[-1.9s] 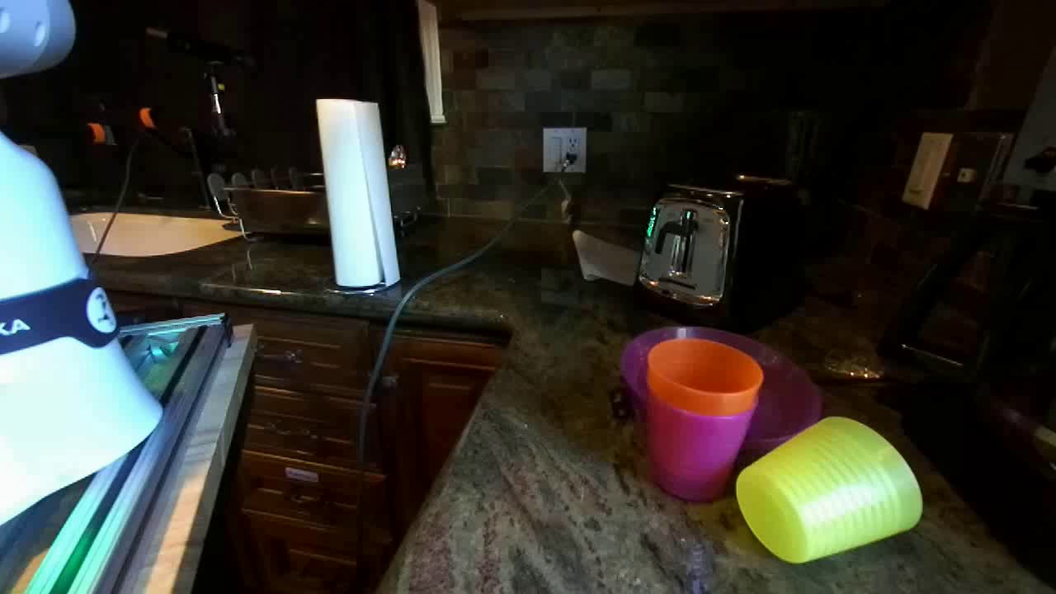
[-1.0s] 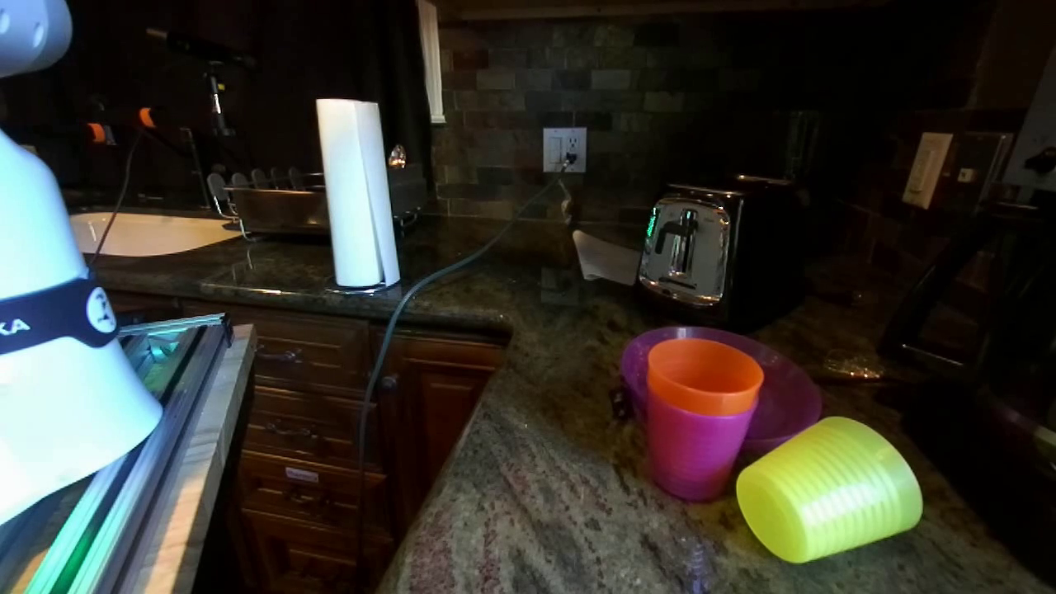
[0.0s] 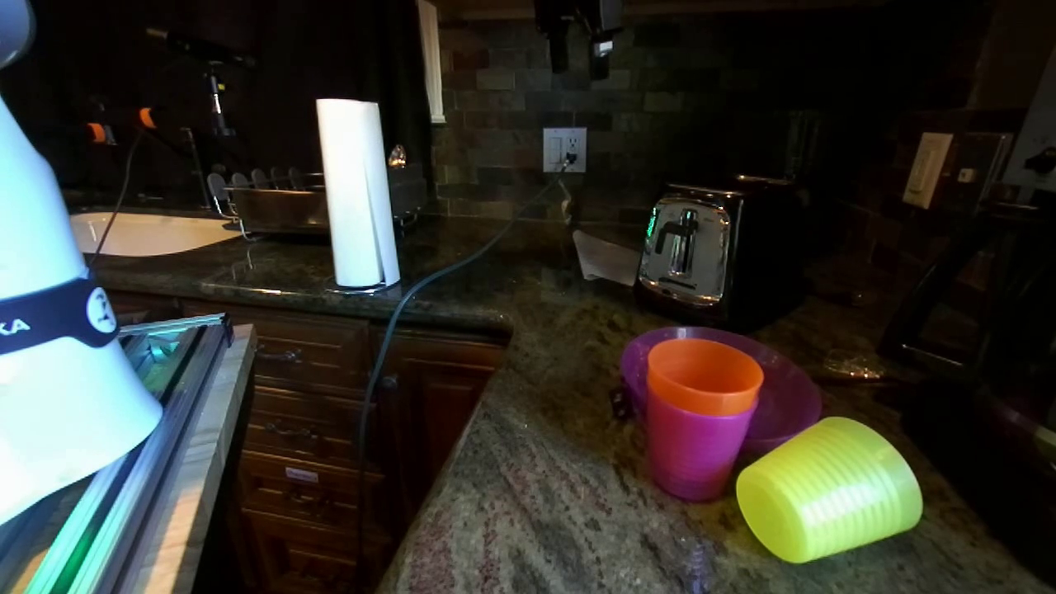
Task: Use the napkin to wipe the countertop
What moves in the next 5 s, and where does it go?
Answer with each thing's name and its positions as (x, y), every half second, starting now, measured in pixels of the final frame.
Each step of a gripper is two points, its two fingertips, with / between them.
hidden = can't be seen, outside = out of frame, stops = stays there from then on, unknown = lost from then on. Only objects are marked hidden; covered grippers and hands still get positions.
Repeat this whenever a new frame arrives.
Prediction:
gripper: (602, 80)/(565, 74) (607, 112)/(569, 105) (610, 109)/(571, 102) (621, 127)/(576, 120) (616, 181)/(571, 175) (627, 219)/(580, 220) (631, 219)/(584, 221) (641, 240)/(595, 242) (637, 254)/(594, 256) (617, 259)/(595, 259) (597, 258)/(596, 258)

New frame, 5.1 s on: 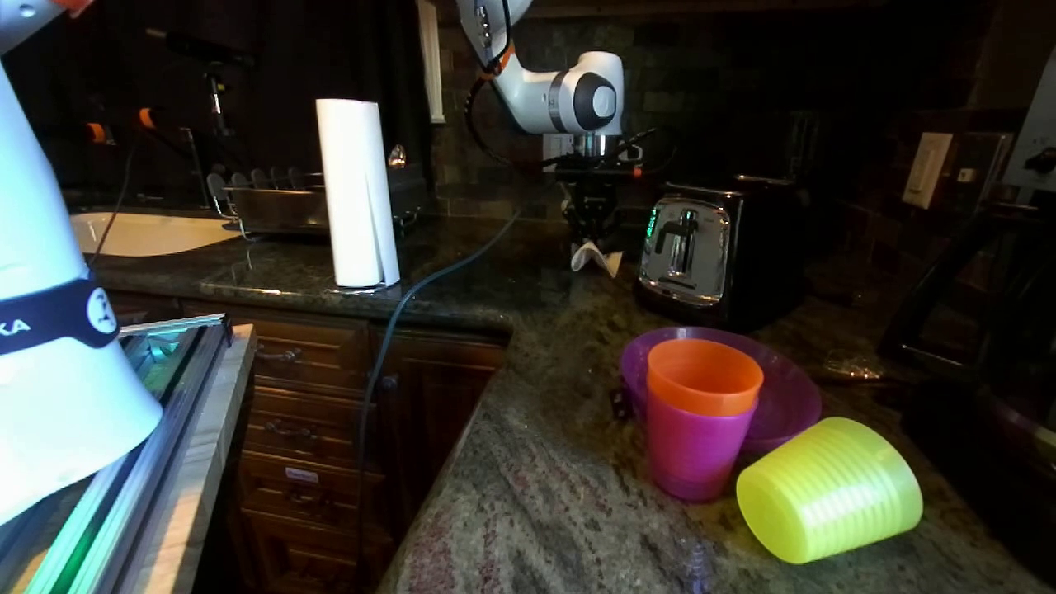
white paper napkin: (596, 256) (588, 249) (601, 251) (610, 269) (611, 272) (602, 272) (586, 274) (573, 281) (561, 283) (557, 279) (548, 271)
gripper: (597, 255)/(596, 255) (601, 246)/(600, 246) (618, 248)/(617, 248) (620, 267)/(619, 268) (615, 273)/(614, 273) (599, 271)/(598, 271) (585, 275)/(584, 274) (576, 285)/(575, 285) (566, 288)/(565, 288) (563, 282)/(562, 282) (547, 275)/(546, 274)

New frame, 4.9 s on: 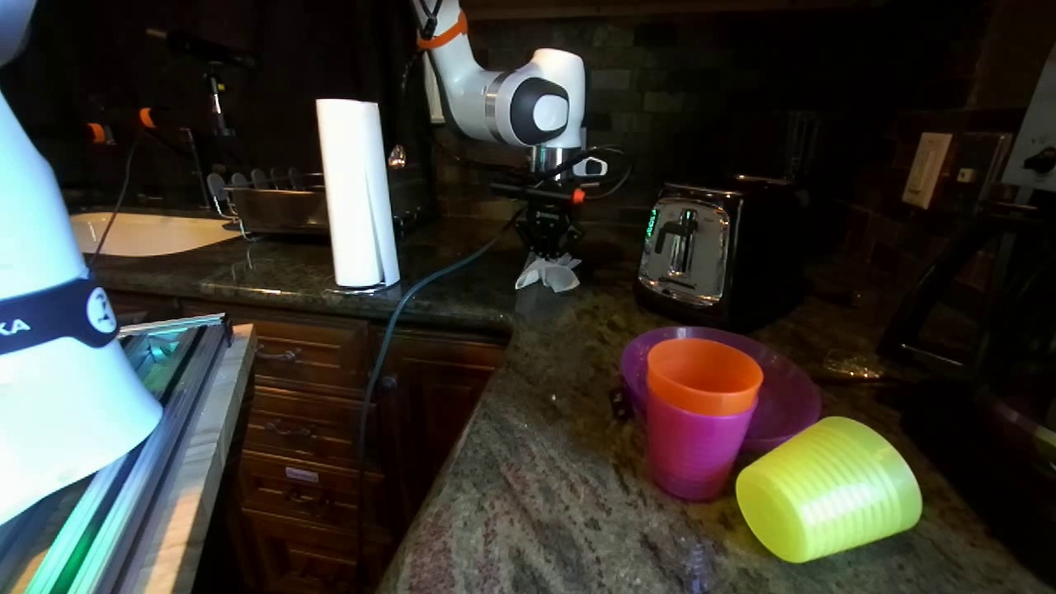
white paper napkin: (548, 271) (548, 271) (536, 271) (523, 272) (510, 272) (504, 274) (502, 273) (507, 265) (512, 258) (526, 262) (544, 294)
gripper: (548, 275)/(547, 275) (548, 274)/(547, 273) (536, 271)/(535, 270) (522, 267)/(521, 267) (504, 271)/(503, 271) (493, 277)/(492, 276) (503, 265)/(502, 264) (509, 224)/(509, 223) (518, 233)/(517, 232) (544, 259)/(543, 259) (560, 290)/(559, 290)

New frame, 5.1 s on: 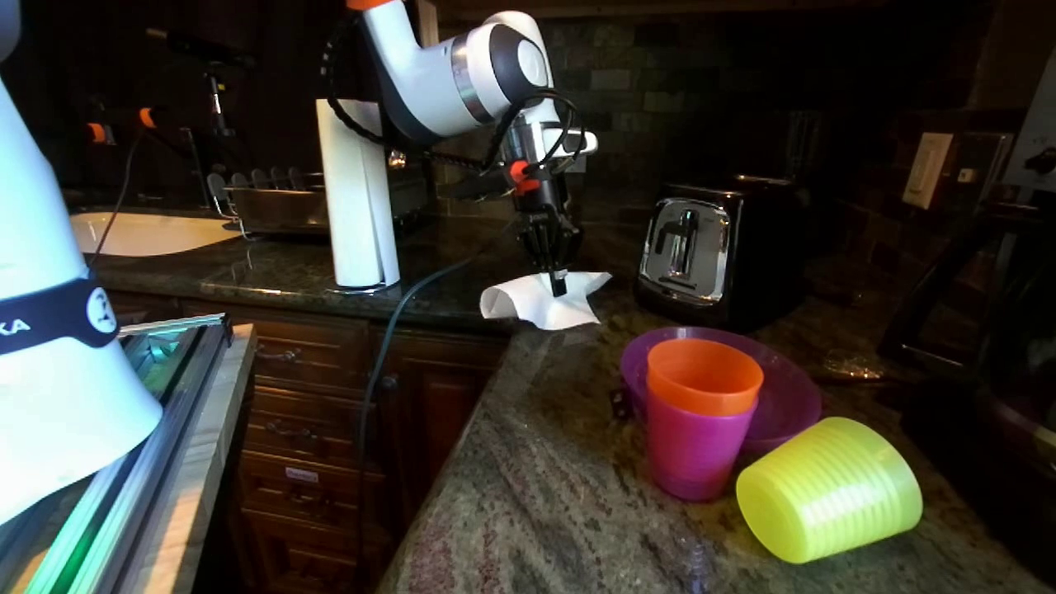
white paper napkin: (546, 299) (563, 299) (559, 284) (555, 277) (550, 283) (541, 283) (532, 273) (525, 267) (517, 266) (507, 267) (494, 272)
gripper: (561, 295)/(560, 295) (575, 301)/(575, 301) (573, 283)/(572, 283) (562, 278)/(561, 278) (564, 289)/(563, 289) (552, 289)/(551, 288) (540, 276)/(539, 276) (527, 269)/(526, 269) (516, 268)/(515, 267) (502, 269)/(501, 269) (488, 274)/(487, 273)

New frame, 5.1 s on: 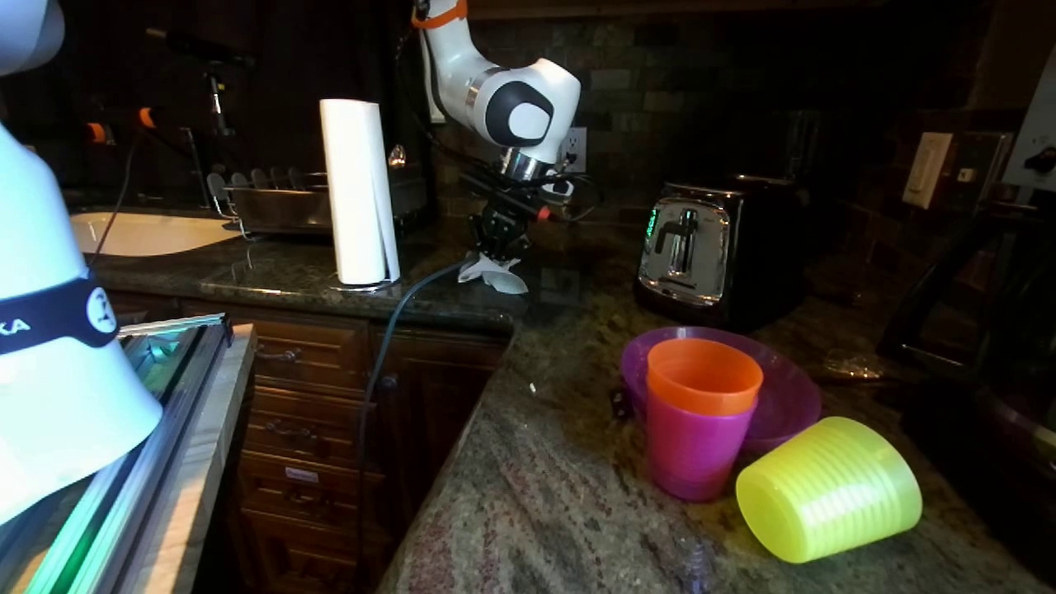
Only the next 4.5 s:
white paper napkin: (492, 272) (491, 276) (507, 260) (530, 234) (555, 239) (575, 248) (579, 255) (577, 262) stops
gripper: (487, 274)/(486, 274) (493, 277)/(492, 276) (515, 244)/(514, 244) (540, 217)/(539, 217) (567, 231)/(566, 231) (586, 230)/(585, 230) (590, 242)/(589, 241) (597, 220)/(576, 216) (569, 189)/(526, 181) (495, 186)/(453, 177)

